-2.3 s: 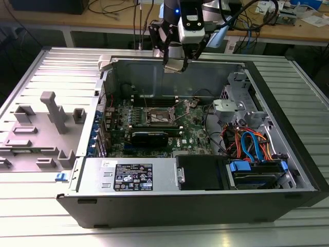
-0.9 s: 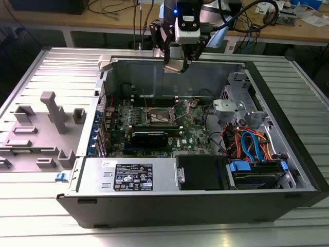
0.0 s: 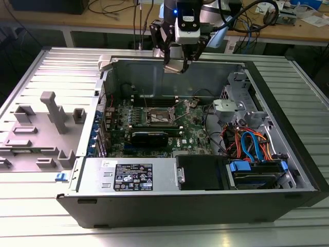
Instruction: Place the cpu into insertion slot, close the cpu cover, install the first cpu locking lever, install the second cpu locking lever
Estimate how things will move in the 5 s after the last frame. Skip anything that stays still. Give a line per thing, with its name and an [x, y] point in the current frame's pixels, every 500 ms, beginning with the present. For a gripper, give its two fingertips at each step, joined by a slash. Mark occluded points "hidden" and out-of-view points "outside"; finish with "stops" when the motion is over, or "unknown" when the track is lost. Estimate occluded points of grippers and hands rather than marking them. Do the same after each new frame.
silver CPU chip: [175, 66] [175, 67] [176, 67] [176, 69] [175, 71] [175, 73] [174, 75] [174, 77] stops
gripper: [184, 70]/[168, 65] [184, 71]/[169, 65] [184, 72]/[169, 65] [184, 73]/[170, 66] [183, 74]/[170, 67] [183, 75]/[169, 68] [182, 80]/[168, 72] [182, 81]/[169, 74] stops

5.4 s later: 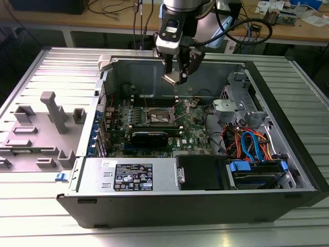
gripper: [181, 83]/[169, 74] [181, 84]/[170, 75] [180, 85]/[170, 76] [179, 86]/[171, 76] [178, 86]/[171, 77] [178, 86]/[171, 77] [178, 86]/[171, 77] [178, 86]/[171, 77] [178, 87]/[171, 77] stops

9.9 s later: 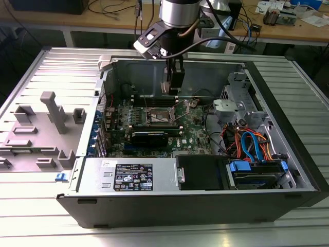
silver CPU chip: [170, 87] [169, 88] [168, 89] [167, 90] [166, 90] [166, 90] [166, 90] [165, 91] [164, 94] [163, 96] [163, 98]
gripper: [172, 94]/[171, 84] [172, 95]/[171, 85] [171, 96]/[169, 85] [169, 97]/[168, 86] [169, 97]/[168, 86] [169, 97]/[168, 86] [169, 97]/[167, 86] [168, 97]/[166, 87] [166, 99]/[165, 89] [165, 103]/[164, 92] [164, 105]/[164, 94]

